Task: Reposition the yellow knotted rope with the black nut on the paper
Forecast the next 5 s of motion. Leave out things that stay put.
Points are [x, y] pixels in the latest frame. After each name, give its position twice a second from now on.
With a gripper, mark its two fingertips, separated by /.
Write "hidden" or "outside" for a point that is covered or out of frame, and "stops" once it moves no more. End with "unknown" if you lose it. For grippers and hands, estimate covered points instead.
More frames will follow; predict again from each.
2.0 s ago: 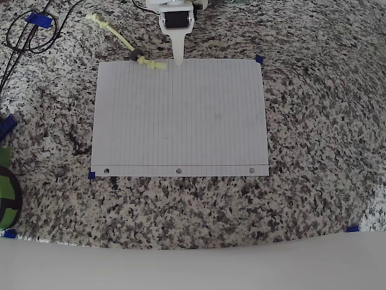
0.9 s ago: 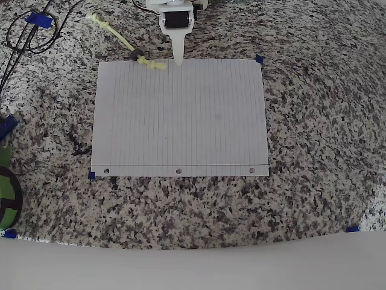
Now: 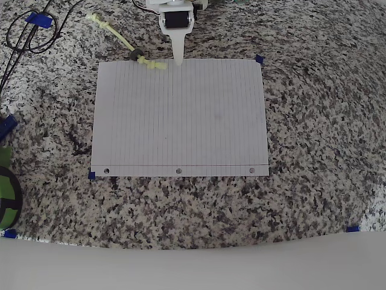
yellow knotted rope with black nut: [127, 44] [127, 44] [127, 44] [127, 44] [127, 44] [127, 44] [127, 44] [127, 44] [127, 43] [134, 45] [116, 53]
white robot gripper: [179, 65]/[179, 62] [182, 66]/[182, 63] [180, 62]/[180, 60] [150, 68]/[154, 65] [144, 67]/[150, 58] [143, 71]/[151, 56] [145, 74]/[153, 57] [148, 74]/[154, 58] [149, 72]/[151, 66] [145, 75]/[148, 69] [107, 45]/[117, 42]

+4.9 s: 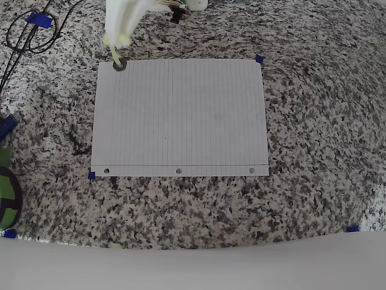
yellow knotted rope with black nut: [118, 53] [102, 54] [91, 53] [92, 50] [102, 60] [122, 66] [147, 69] [164, 69] [175, 80] [178, 85] [178, 85]
white robot gripper: [110, 45]/[120, 42] [87, 46]/[97, 42] [73, 45]/[84, 41] [74, 40]/[86, 37] [86, 50]/[98, 47] [127, 65]/[135, 61] [174, 66]/[178, 62] [204, 62]/[205, 58] [219, 63]/[216, 59] [195, 72]/[195, 68] [167, 86]/[168, 80]

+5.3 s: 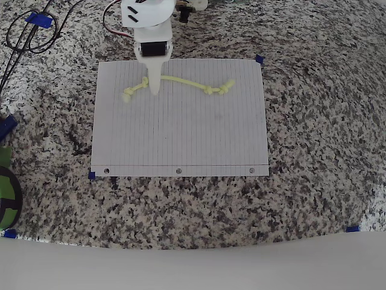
yellow knotted rope with black nut: [178, 85] [178, 85] [178, 85] [178, 85] [174, 86] [154, 92] [133, 90] [109, 70] [94, 52] [104, 57] [114, 61]
white robot gripper: [155, 94]/[156, 86] [144, 91]/[142, 81] [140, 94]/[138, 84] [136, 96]/[134, 86] [129, 98]/[127, 88] [105, 93]/[106, 86] [86, 76]/[90, 72] [70, 42]/[76, 39] [64, 25]/[72, 23] [81, 33]/[92, 32] [98, 42]/[112, 41]

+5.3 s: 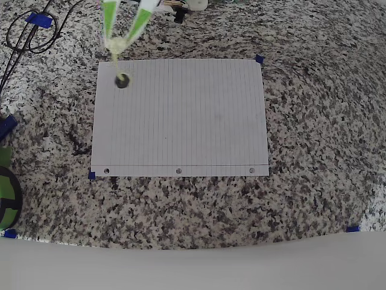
yellow knotted rope with black nut: [119, 64] [159, 78] [176, 81] [182, 82] [186, 85] stops
white robot gripper: [108, 47]/[124, 47] [171, 64]/[185, 61] [212, 66]/[221, 61] [221, 65]/[231, 60] [216, 67]/[233, 61] [206, 66]/[220, 61] [191, 64]/[199, 61] [177, 63]/[177, 60] stops

